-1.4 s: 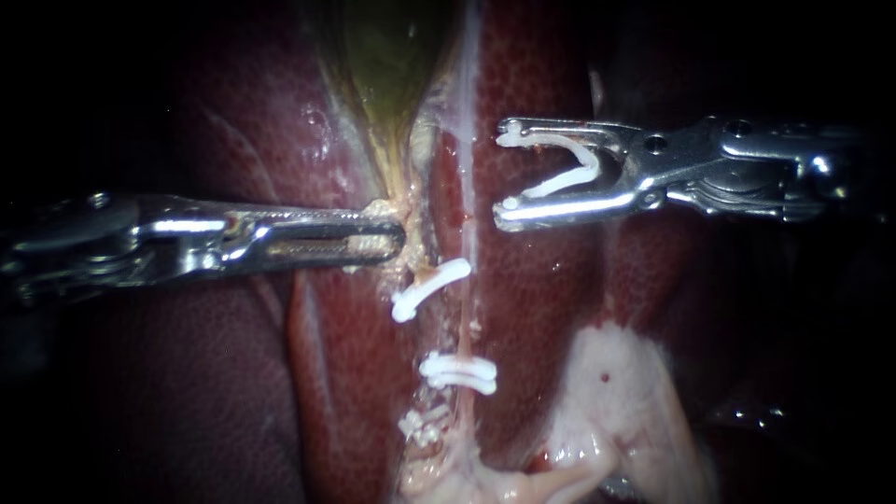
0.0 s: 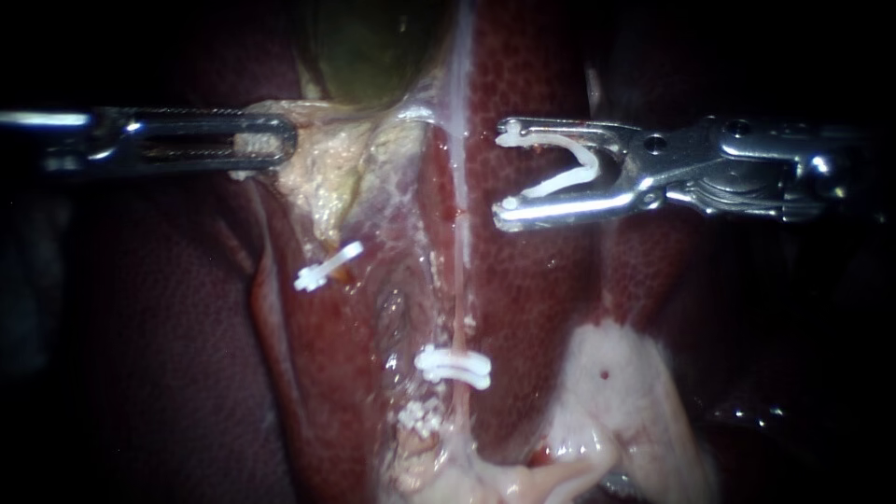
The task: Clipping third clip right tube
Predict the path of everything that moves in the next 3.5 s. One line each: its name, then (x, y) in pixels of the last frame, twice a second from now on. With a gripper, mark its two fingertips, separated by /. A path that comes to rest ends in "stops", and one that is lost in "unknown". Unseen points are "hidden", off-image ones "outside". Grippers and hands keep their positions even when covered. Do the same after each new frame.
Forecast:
white V-shaped surgical clip: (550, 167) (545, 189) (536, 239) (519, 304) (496, 323) (477, 326) (459, 326) (447, 325)
right gripper: (500, 127)/(494, 218) (495, 146)/(490, 239) (492, 201)/(485, 289) (479, 270)/(472, 351) (458, 292)/(452, 368) (440, 297)/(429, 372) (421, 303)/(416, 370) (407, 304)/(405, 365)

